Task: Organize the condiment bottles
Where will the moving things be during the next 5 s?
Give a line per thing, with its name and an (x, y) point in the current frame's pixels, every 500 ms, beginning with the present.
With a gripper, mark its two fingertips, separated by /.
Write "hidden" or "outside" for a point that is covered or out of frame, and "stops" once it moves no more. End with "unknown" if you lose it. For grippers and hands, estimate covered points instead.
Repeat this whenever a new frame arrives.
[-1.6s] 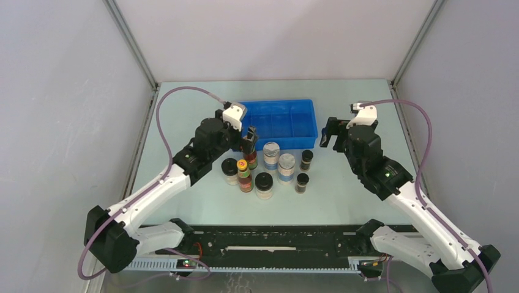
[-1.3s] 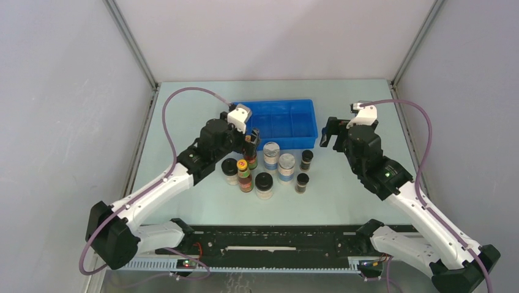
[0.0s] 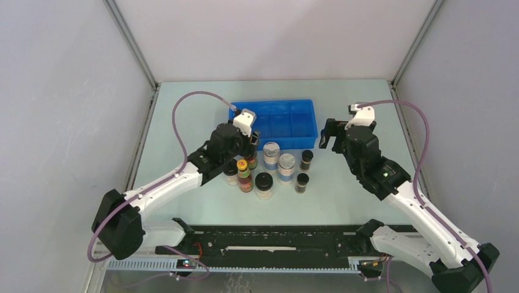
yellow-capped sauce bottle: (250, 153) (250, 153) (250, 153) (249, 153) (248, 153) (247, 153) (247, 153) (247, 152) (247, 149) (246, 145) (243, 138)
robot's left gripper: (245, 135)/(259, 142) (247, 137)/(256, 141) (247, 136)/(255, 140) (246, 137)/(254, 140) (243, 139)/(251, 142) (242, 138)/(251, 141) (243, 139)/(251, 142) (244, 138)/(252, 141) (245, 135)/(253, 138) (244, 130)/(253, 133) (241, 122)/(250, 126)

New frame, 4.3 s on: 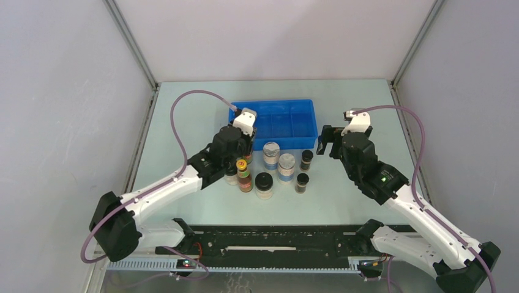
yellow-capped sauce bottle: (247, 146) (244, 140) (240, 132) (236, 118) (240, 112) (244, 110) (243, 108) stops
robot's left gripper: (245, 132)/(253, 135) (242, 127)/(250, 130) (238, 112)/(247, 115) (231, 95)/(240, 98) (239, 92)/(248, 94) (239, 90)/(247, 92) stops
robot's right gripper: (320, 137)/(346, 137) (320, 137)/(346, 137) (320, 137)/(346, 137) (320, 137)/(346, 137) (316, 136)/(342, 136) (312, 135)/(338, 135) (311, 136)/(337, 135) (310, 137)/(336, 136) stops

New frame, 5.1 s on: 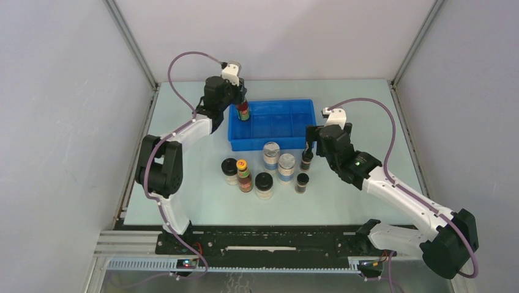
robot's left gripper: (238, 86)/(246, 89) (238, 89)/(245, 91) (237, 90)/(244, 92) (237, 91)/(244, 93) (233, 86)/(250, 90) (234, 85)/(253, 89) (235, 79)/(257, 84) (235, 93)/(259, 98) (224, 98)/(249, 102) (228, 132)/(251, 137) (235, 152)/(259, 159)
robot's right gripper: (308, 140)/(333, 139) (308, 141)/(332, 139) (308, 141)/(332, 139) (308, 141)/(332, 139) (307, 141)/(332, 139) (308, 141)/(333, 139) (309, 140)/(334, 138) (306, 142)/(331, 139) (298, 146)/(323, 141) (302, 144)/(327, 140) (303, 143)/(328, 140)

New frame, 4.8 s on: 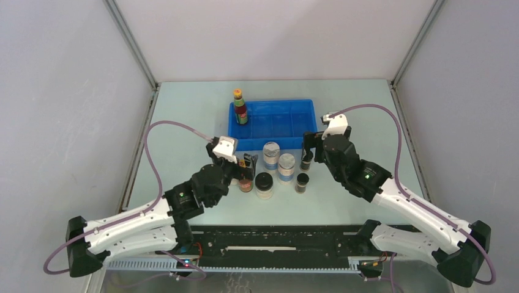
robot's left gripper: (233, 148)/(256, 155) (231, 157)/(254, 162) (226, 157)/(250, 160) (227, 158)/(251, 162) (230, 157)/(255, 162) (232, 155)/(255, 159) (232, 154)/(255, 158) (235, 155)/(252, 157) (239, 156)/(249, 157) stops

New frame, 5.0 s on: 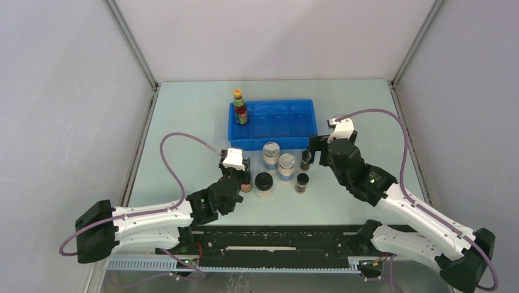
yellow-capped sauce bottle: (244, 176) (244, 176) (244, 176) (245, 174) (246, 170) (250, 164) (248, 152) (243, 138) (240, 128) (240, 123) (239, 120)
robot's left gripper: (239, 156)/(248, 157) (240, 156)/(248, 158) (240, 156)/(248, 158) (241, 154)/(250, 156) (244, 149)/(253, 151) (247, 141)/(257, 143) (244, 130)/(254, 132) (237, 113)/(246, 114) (233, 103)/(242, 103) (233, 99)/(242, 100) (233, 95)/(242, 96)

